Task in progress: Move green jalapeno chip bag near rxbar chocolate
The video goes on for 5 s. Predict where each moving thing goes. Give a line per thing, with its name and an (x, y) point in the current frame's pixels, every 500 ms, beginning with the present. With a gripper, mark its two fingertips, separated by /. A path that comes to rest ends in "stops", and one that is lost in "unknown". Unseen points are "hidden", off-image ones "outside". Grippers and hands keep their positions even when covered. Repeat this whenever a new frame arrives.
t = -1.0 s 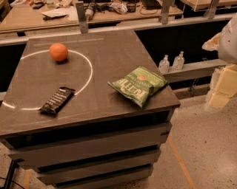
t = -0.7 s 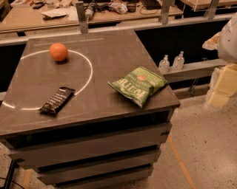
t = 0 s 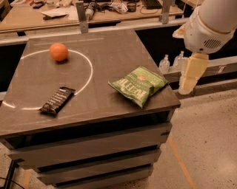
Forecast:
green jalapeno chip bag: (139, 86) (139, 86) (139, 86) (139, 85) (139, 84) (143, 74) (134, 64) (120, 54) (106, 43) (92, 48) (85, 53)
robot gripper with yellow fingers: (173, 35)/(184, 92) (147, 43)/(165, 92) (130, 52)/(152, 96) (128, 68)/(142, 96) (129, 76)/(138, 95) (132, 66)/(138, 79) (124, 55)/(128, 66) (109, 43)/(113, 54) (94, 31)/(97, 42) (81, 36)/(83, 47) (74, 41)/(76, 52)

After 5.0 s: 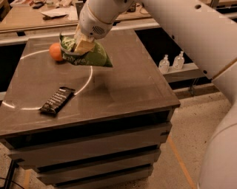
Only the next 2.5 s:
green jalapeno chip bag: (85, 53) (80, 63) (75, 73) (71, 80) stops
robot gripper with yellow fingers: (74, 41)/(76, 52) (72, 45)/(73, 65) (69, 50)/(70, 78) (70, 49)/(70, 86) (75, 39)/(76, 87) (85, 40)/(85, 92)

